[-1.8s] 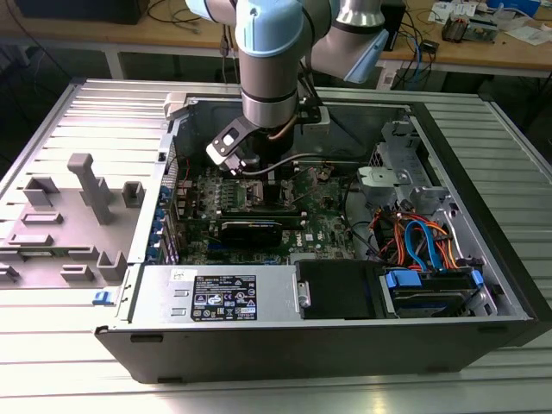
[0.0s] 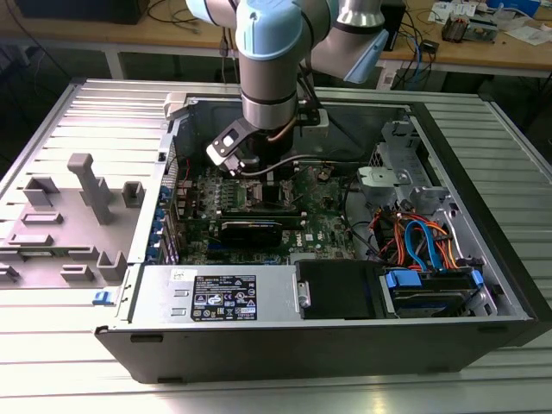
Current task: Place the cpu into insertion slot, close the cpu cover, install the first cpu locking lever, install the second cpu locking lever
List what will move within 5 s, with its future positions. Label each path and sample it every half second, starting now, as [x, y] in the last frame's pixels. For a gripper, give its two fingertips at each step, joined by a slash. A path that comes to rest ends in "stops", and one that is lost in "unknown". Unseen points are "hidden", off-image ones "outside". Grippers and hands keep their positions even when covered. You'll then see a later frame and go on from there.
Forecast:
gripper: [270, 204]/[270, 186] [270, 205]/[270, 187] [270, 205]/[270, 187] [270, 206]/[270, 185] [270, 206]/[270, 185] [270, 204]/[270, 183] [270, 201]/[270, 180] [270, 199]/[270, 178] [270, 196]/[270, 181] [270, 187]/[270, 186] [270, 187]/[270, 186]

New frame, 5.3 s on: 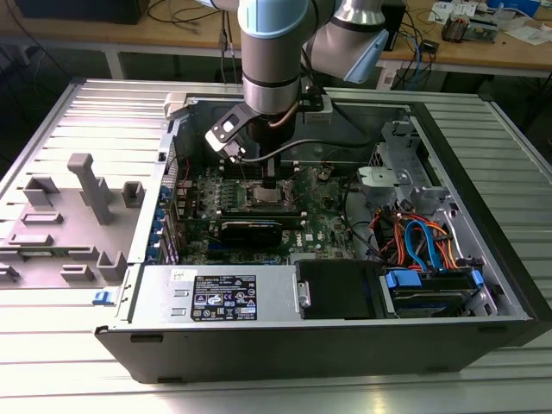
gripper: [270, 187]/[270, 186] [270, 187]/[270, 186] [270, 185]/[270, 185] [270, 182]/[270, 182] [270, 180]/[270, 180] [270, 177]/[270, 177] [270, 176]/[270, 176] [270, 174]/[270, 173] [270, 174]/[270, 174] [272, 174]/[272, 174] [275, 173]/[275, 173]

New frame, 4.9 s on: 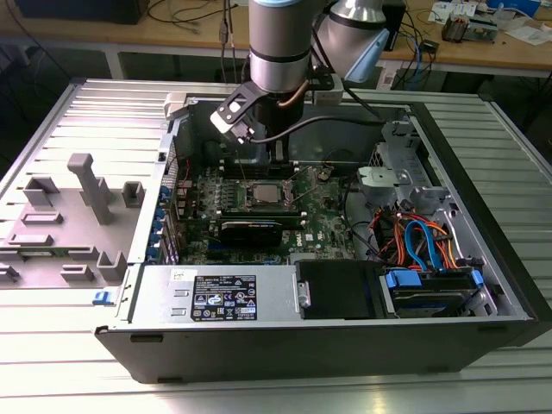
gripper: [275, 174]/[275, 174] [277, 172]/[277, 171] [282, 172]/[282, 172] [287, 172]/[287, 172] [287, 172]/[287, 172] [287, 172]/[287, 172] [288, 172]/[288, 172] [290, 172]/[290, 172] stops

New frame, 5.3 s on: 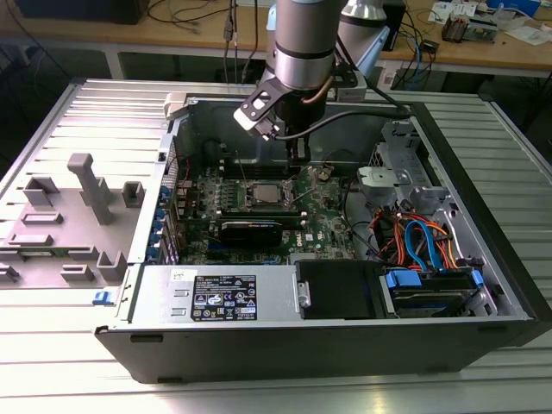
gripper: [293, 172]/[293, 172] [295, 172]/[295, 172] [296, 172]/[296, 172] [299, 172]/[299, 172] [300, 172]/[300, 172] [303, 172]/[303, 172] [304, 172]/[304, 172] stops

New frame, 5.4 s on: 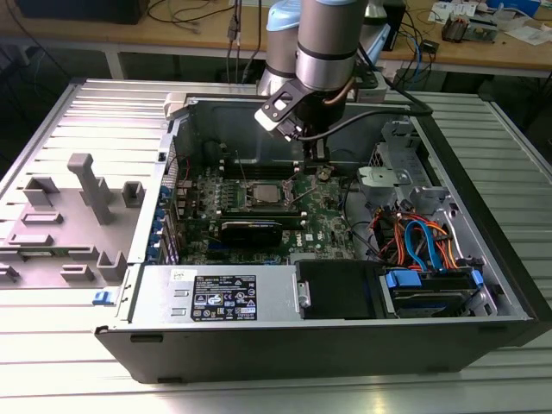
gripper: [309, 172]/[309, 172] [311, 172]/[311, 172] [313, 172]/[313, 172] [314, 172]/[314, 172] [315, 172]/[315, 172] [318, 172]/[318, 172] [321, 172]/[321, 172] stops

